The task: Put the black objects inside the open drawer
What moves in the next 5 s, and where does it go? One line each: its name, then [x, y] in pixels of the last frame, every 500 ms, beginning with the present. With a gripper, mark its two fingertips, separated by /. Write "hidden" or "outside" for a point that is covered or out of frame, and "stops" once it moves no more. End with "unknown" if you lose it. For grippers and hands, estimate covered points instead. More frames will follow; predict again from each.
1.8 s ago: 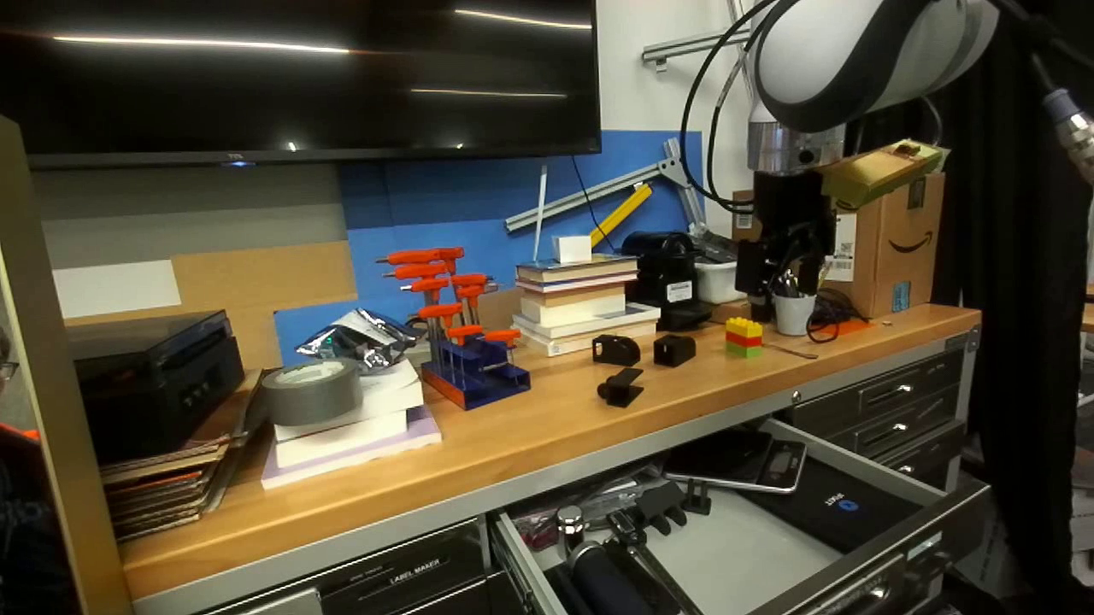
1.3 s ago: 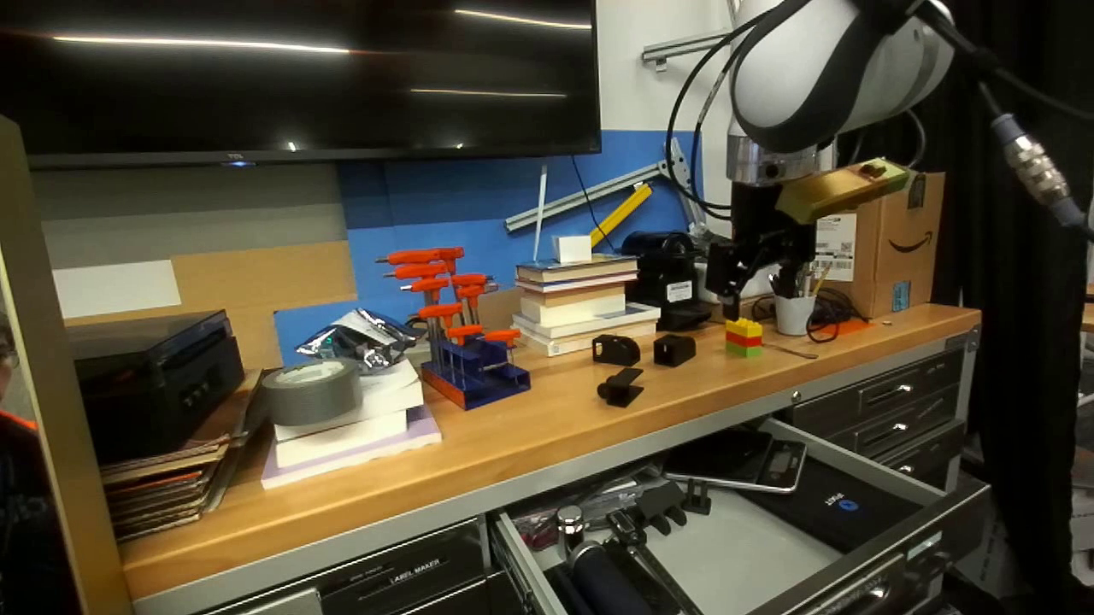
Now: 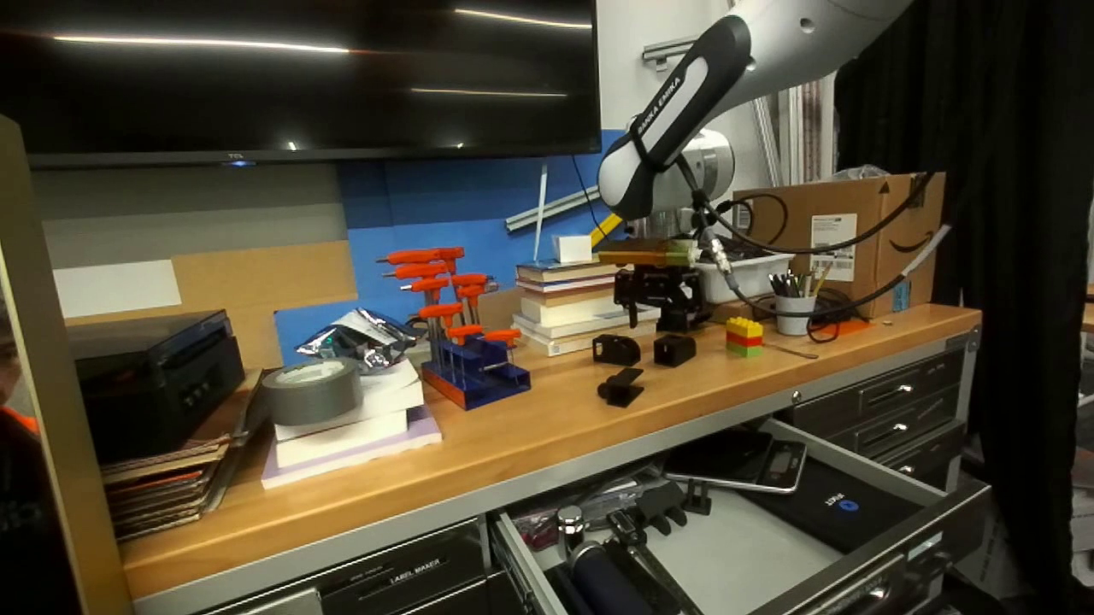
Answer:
black plastic block: [673, 350] [673, 350] [673, 350] [676, 349] [686, 342] [703, 357] [729, 411] [747, 453] [755, 483] [763, 513] [766, 523]
gripper: [686, 331]/[638, 327] [696, 341]/[653, 334] [694, 358]/[657, 351] [687, 359]/[666, 355] [701, 347]/[677, 346] [724, 357]/[695, 358] [743, 424]/[709, 428] [774, 465]/[745, 472] [777, 506]/[753, 514] [782, 497]/[739, 510] [725, 403]/[679, 414]

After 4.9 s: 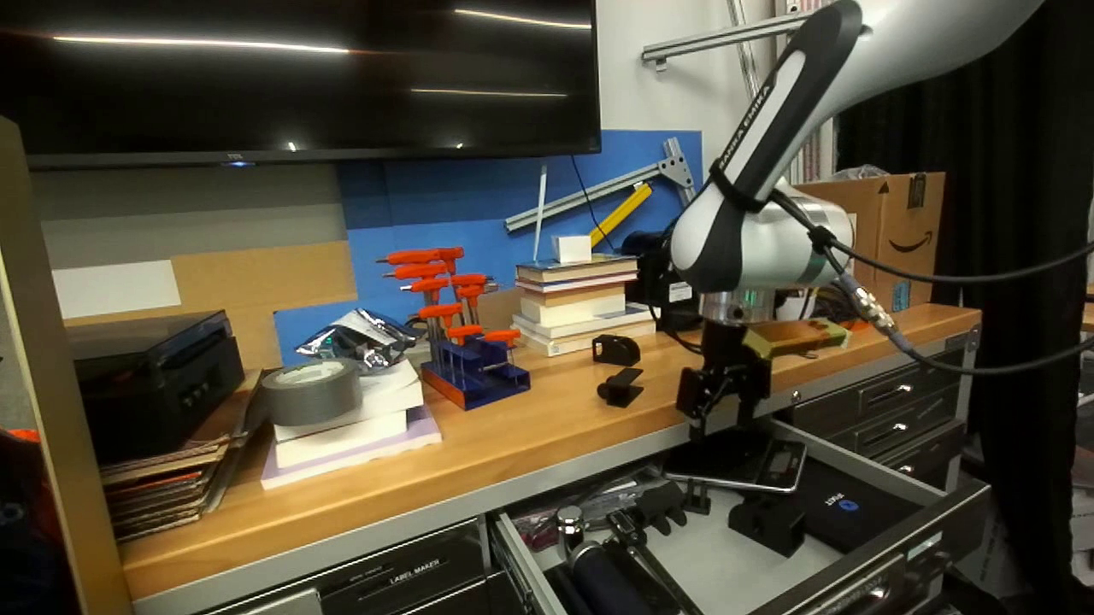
black plastic clip mount: [621, 388] [621, 388] [621, 388] [621, 388] [621, 388] [624, 388] [627, 388] [629, 388] [629, 388] [632, 388] [644, 389]
gripper: [744, 431]/[701, 444] [699, 356]/[643, 359] [678, 351]/[616, 352] [641, 386]/[582, 386] [640, 377]/[587, 373] [659, 382]/[608, 379] [669, 382]/[618, 379] [654, 390]/[604, 385] [659, 389]/[608, 384] [672, 392]/[621, 387] [668, 397]/[639, 395]

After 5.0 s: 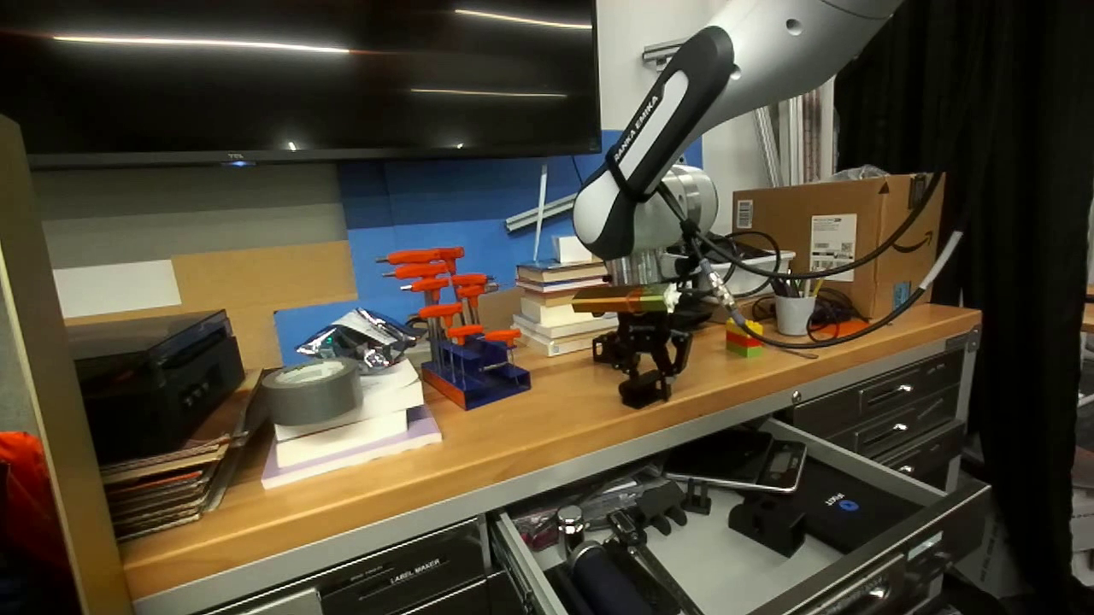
black plastic clip mount: [644, 389] [659, 395] [703, 419] [731, 463] [759, 508] [746, 525] [744, 535] [746, 543] [749, 552] stops
gripper: [668, 397]/[639, 395] [677, 401]/[656, 400] [725, 426]/[700, 427] [780, 468]/[755, 474] [779, 512]/[759, 517] [753, 531]/[734, 536] [762, 554]/[737, 563] [756, 516]/[705, 531] [708, 420]/[656, 433] [673, 330]/[632, 349] [657, 319]/[626, 338]

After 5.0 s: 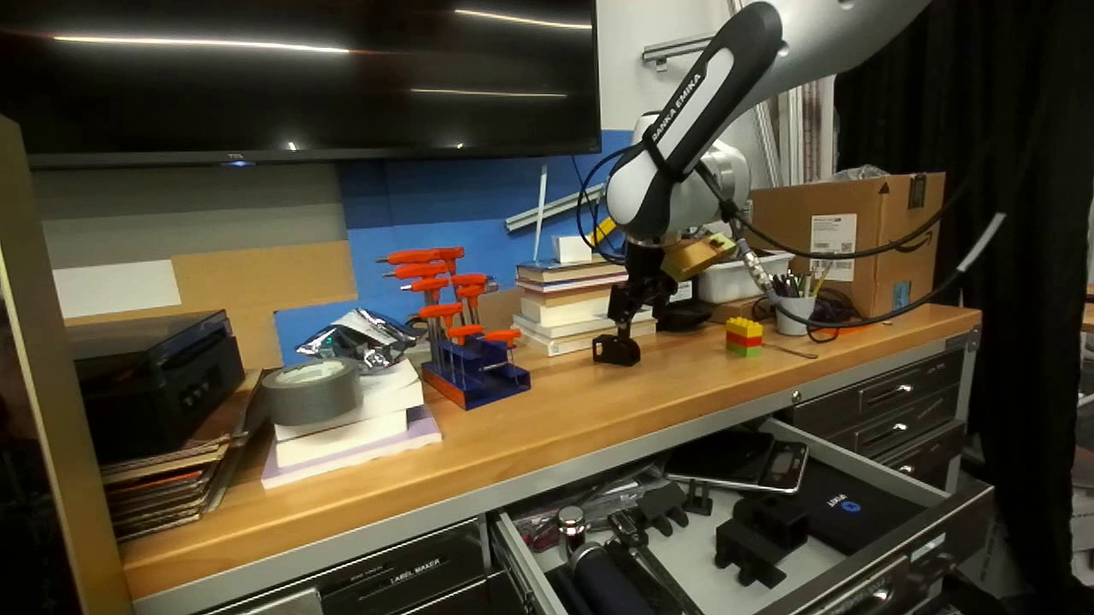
black slotted bracket: [615, 350] [615, 350] [618, 348] [626, 344] [644, 333] [657, 342] [673, 371] [691, 444] [707, 499] [707, 539] [693, 563]
gripper: [657, 319]/[626, 338] [640, 336]/[618, 353] [629, 349]/[615, 361] [634, 349]/[622, 356] [656, 337]/[641, 343] [670, 347]/[651, 351] [689, 382]/[664, 386] [702, 447]/[672, 454] [730, 500]/[697, 508] [717, 537]/[684, 546] [702, 567]/[666, 575]

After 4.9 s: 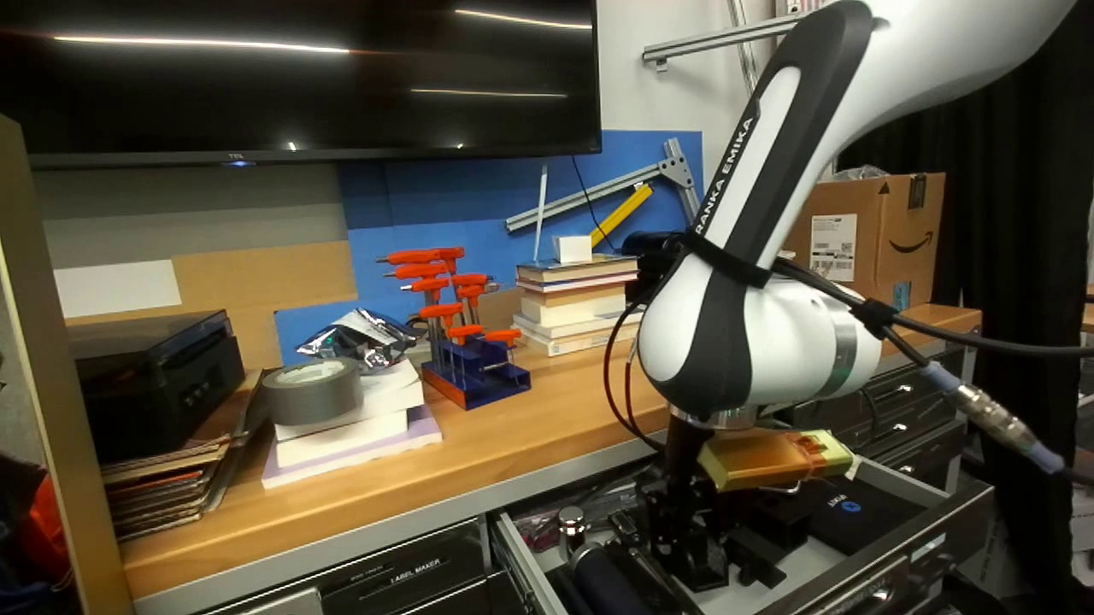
black plastic block: [771, 523] [771, 523] [771, 523] [771, 523] [771, 523] [771, 523] [771, 523] [765, 519] [749, 507] hidden hidden
black plastic clip mount: [749, 552] [749, 552] [749, 552] [749, 552] [749, 552] [749, 552] [749, 552] [743, 547] [725, 533] [682, 502] hidden
black slotted bracket: [691, 559] [700, 576] [701, 577] [701, 577] [701, 577] [701, 577] [701, 577] [695, 573] [679, 560] [641, 521] hidden
black metal drawer: [752, 540] [752, 540] [752, 540] [752, 540] [752, 540] [752, 540] [752, 540] [747, 538] [730, 533] [683, 522] [660, 514]
gripper: [703, 561]/[669, 569] [723, 565]/[663, 577] [740, 504]/[676, 512] [814, 454]/[741, 459] [871, 479]/[783, 476] [899, 577]/[799, 546] [832, 603]/[754, 553] outside/[750, 567] [795, 592]/[725, 543] [717, 540]/[658, 504] [691, 528]/[633, 501]

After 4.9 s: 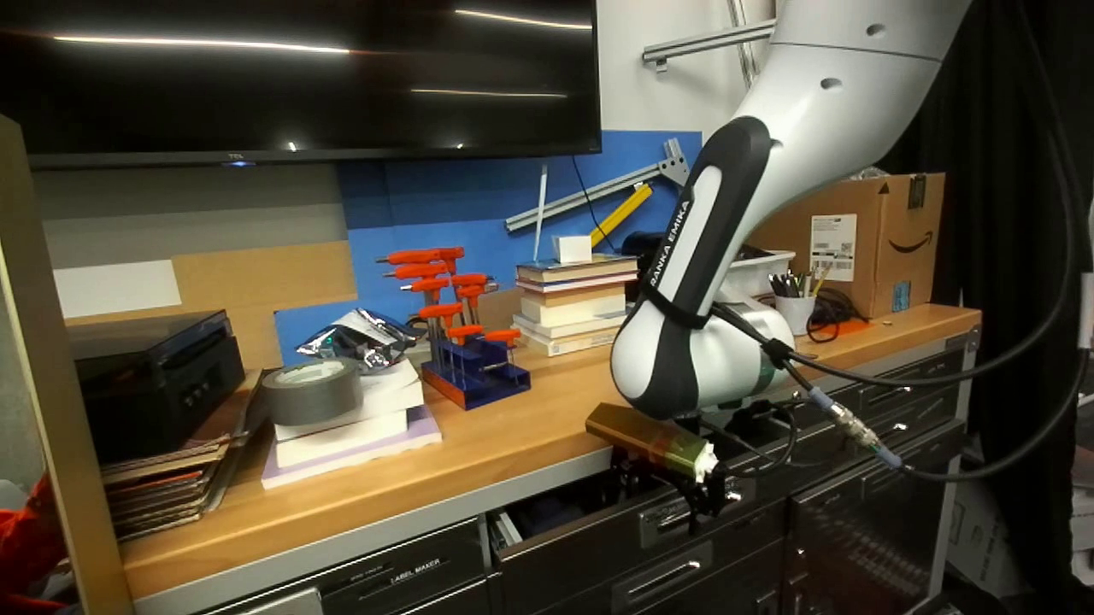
black metal drawer: [660, 514] [660, 514] [660, 514] [660, 514] [660, 514] [650, 507] [640, 500] stops
gripper: [691, 532]/[633, 503] [693, 480]/[630, 464] [756, 450]/[687, 448] [842, 488]/[764, 490] [850, 552]/[773, 542] [806, 582]/[740, 561] [740, 568]/[686, 540] [749, 567]/[691, 544] [822, 520]/[746, 519] [833, 413]/[762, 425] [851, 300]/[796, 315]

